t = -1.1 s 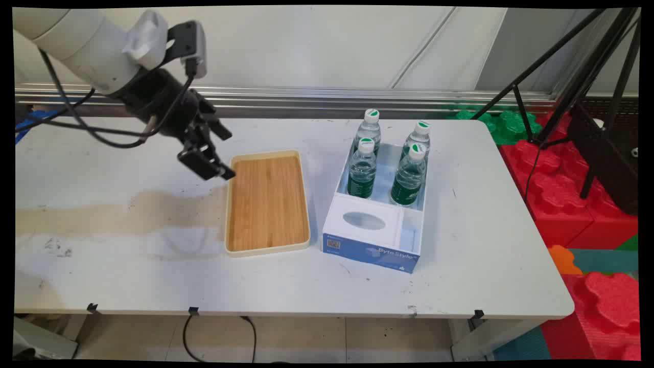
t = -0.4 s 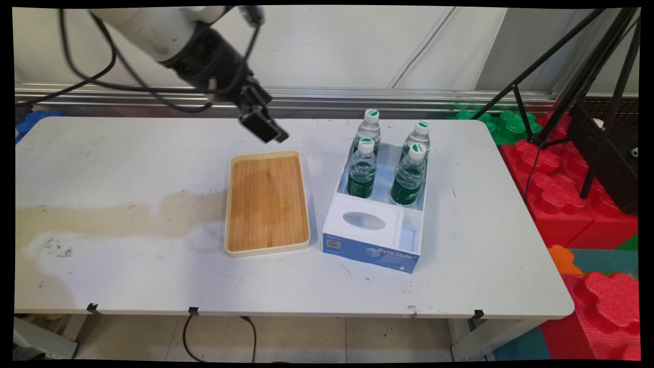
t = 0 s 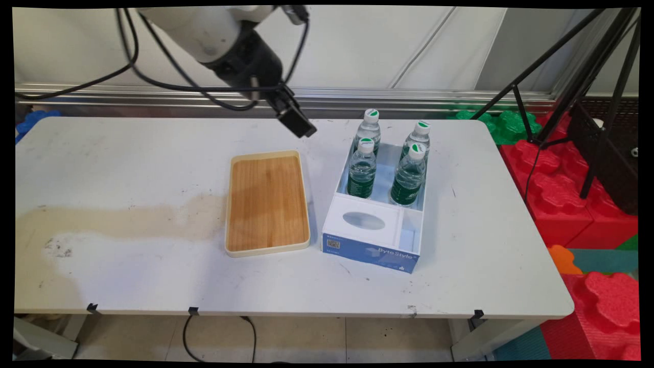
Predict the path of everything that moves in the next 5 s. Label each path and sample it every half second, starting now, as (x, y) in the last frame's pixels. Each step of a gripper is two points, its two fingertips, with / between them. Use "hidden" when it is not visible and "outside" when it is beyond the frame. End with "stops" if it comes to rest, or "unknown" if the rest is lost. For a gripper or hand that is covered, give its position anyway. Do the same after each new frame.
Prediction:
clear water bottle with green label: (362, 171) (362, 171) (362, 171) (362, 171) (365, 171) (366, 165) (358, 141) (322, 121) (277, 102) (254, 103) (245, 115)
black robot gripper: (311, 133)/(296, 103) (341, 150)/(332, 123) (364, 169)/(360, 142) (375, 179)/(372, 154) (378, 182)/(375, 163) (380, 174)/(377, 155) (370, 149)/(366, 130) (334, 129)/(328, 111) (289, 111)/(281, 95) (265, 111)/(258, 94) (255, 122)/(249, 105)

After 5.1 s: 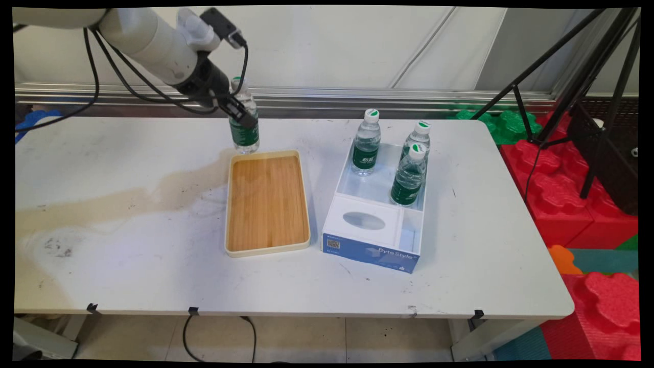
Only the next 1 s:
clear water bottle with green label: (243, 119) (239, 134) (240, 142)
black robot gripper: (252, 125)/(247, 107) (248, 141)/(245, 124) (249, 150)/(246, 133)

